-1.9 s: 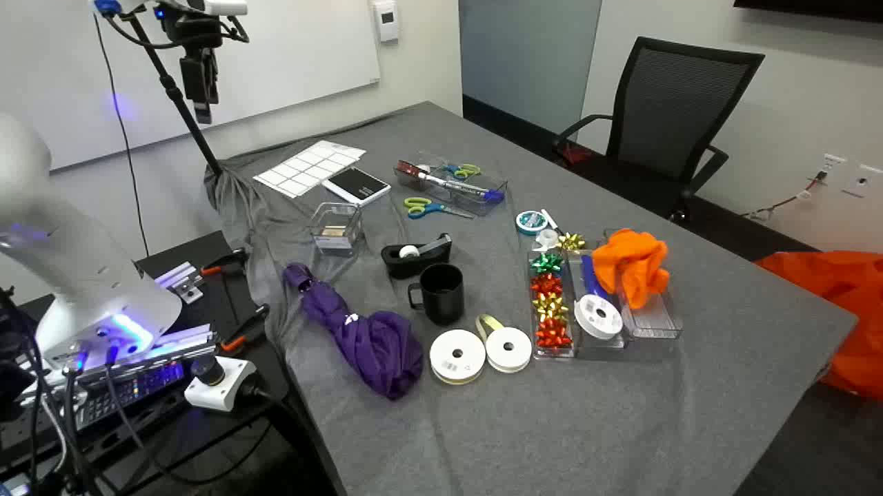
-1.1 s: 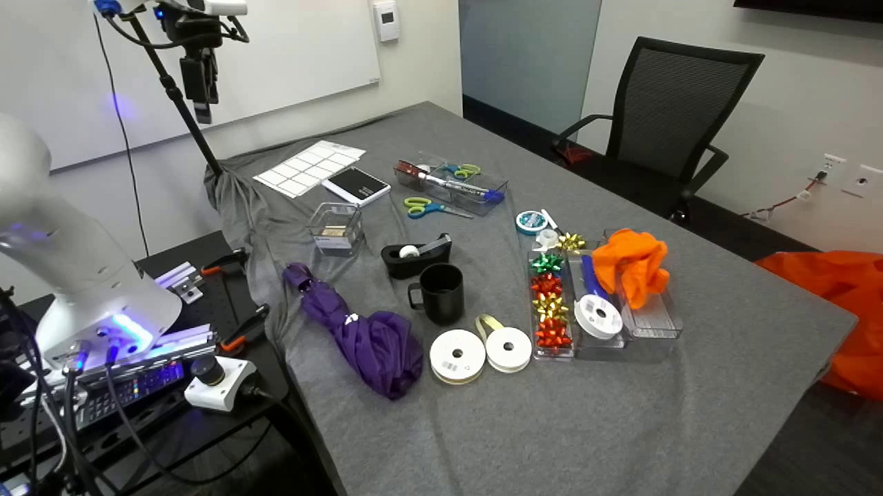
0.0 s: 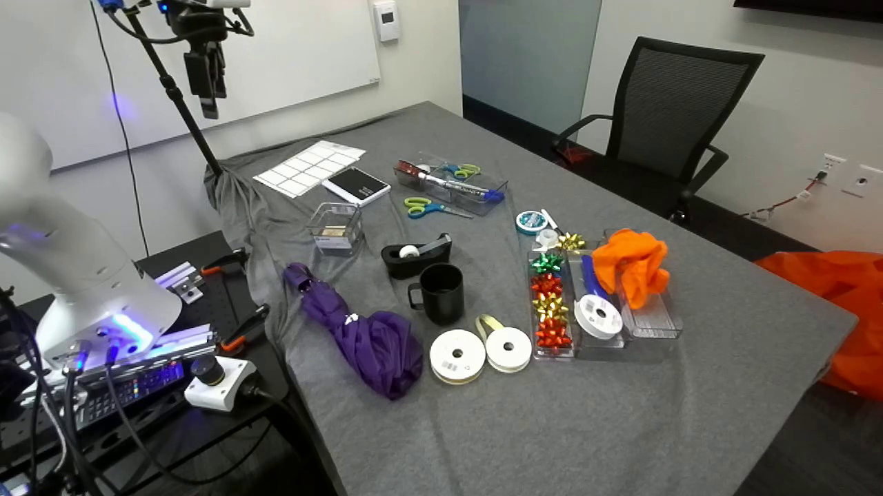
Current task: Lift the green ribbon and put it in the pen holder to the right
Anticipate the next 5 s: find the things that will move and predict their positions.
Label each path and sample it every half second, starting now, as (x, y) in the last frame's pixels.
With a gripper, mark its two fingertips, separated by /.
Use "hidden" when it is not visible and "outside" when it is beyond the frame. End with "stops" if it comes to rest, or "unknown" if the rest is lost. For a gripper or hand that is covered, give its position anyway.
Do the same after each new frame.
gripper: (215, 116)/(221, 97) (256, 103)/(264, 81) (311, 94)/(317, 69) (359, 77)/(359, 57) (360, 77)/(360, 57) (406, 109)/(407, 85) (454, 157)/(458, 126) (489, 185)/(493, 154) (499, 188)/(502, 158) (497, 212)/(498, 186) (516, 247)/(516, 221)

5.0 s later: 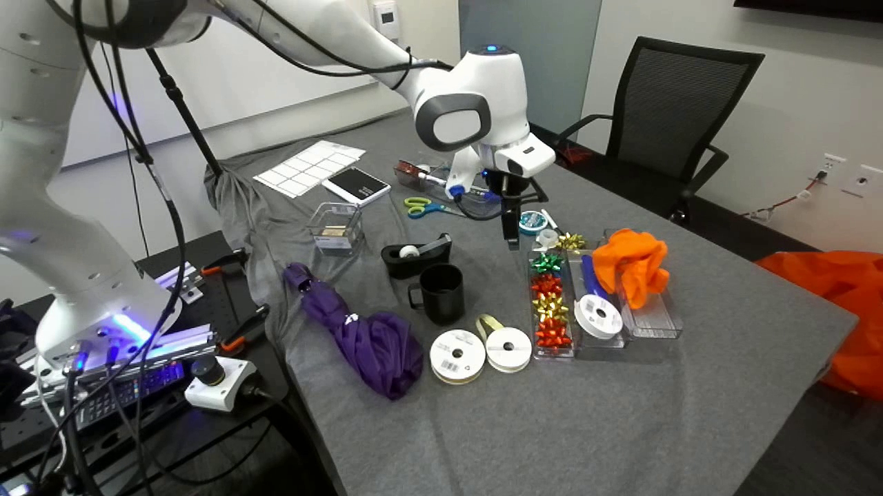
green ribbon bow: (546, 263) (546, 263) (546, 263) (546, 263) (545, 263) (546, 256) (548, 249) (527, 237) (506, 225) (491, 225) (476, 227)
gripper: (516, 247)/(516, 221) (531, 269)/(530, 242) (545, 271)/(546, 243) (549, 273)/(550, 246) (550, 270)/(552, 256) (553, 263)/(553, 263) (555, 252)/(555, 252) (542, 231)/(542, 231) (511, 227)/(511, 227) (511, 227)/(511, 227) (494, 234)/(494, 233)

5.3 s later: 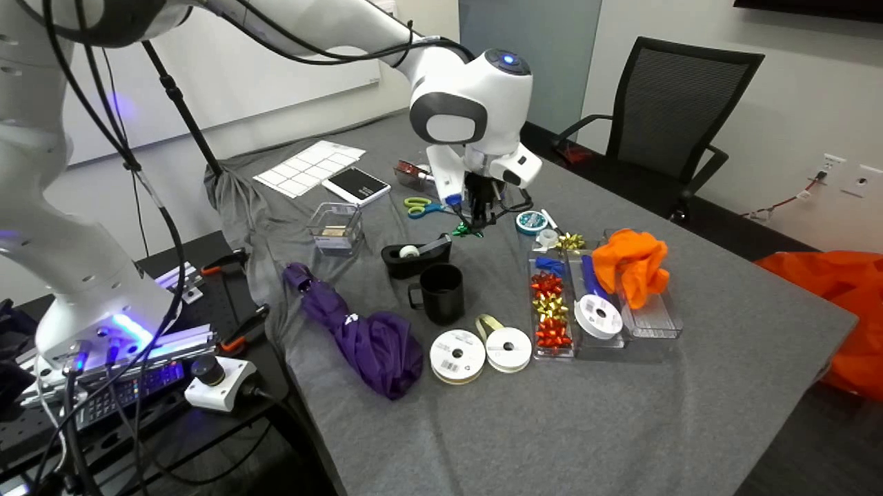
green ribbon bow: (468, 229) (449, 216) (430, 202) (411, 191) (382, 201) (351, 200) (326, 208) (312, 223) stops
gripper: (477, 231)/(477, 231) (441, 200)/(441, 200) (428, 188)/(428, 187) (421, 191)/(421, 191) (390, 205)/(390, 205) (365, 196)/(365, 196) (338, 203)/(338, 203) (337, 215)/(328, 204) (343, 219)/(323, 195) (318, 230)/(291, 203) (310, 235)/(283, 210)

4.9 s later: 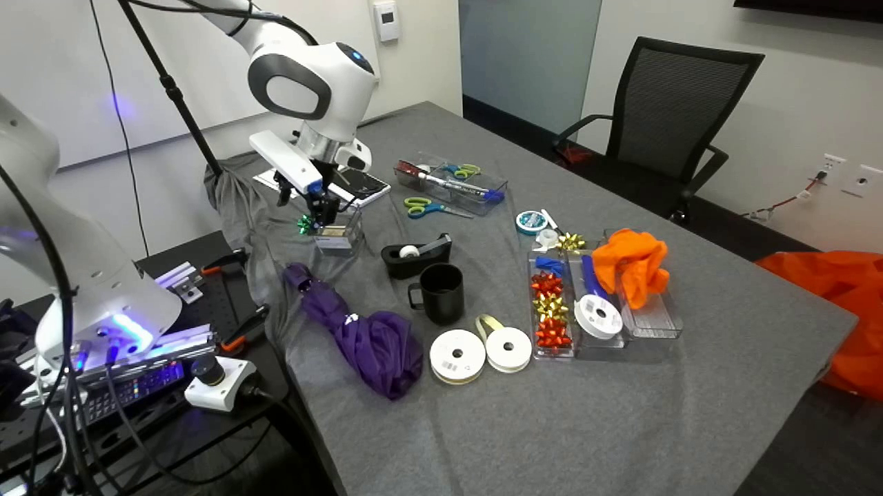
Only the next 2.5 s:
gripper: (312, 233)/(284, 207) (311, 244)/(284, 220) (318, 248)/(292, 226) (332, 245)/(309, 221) stops

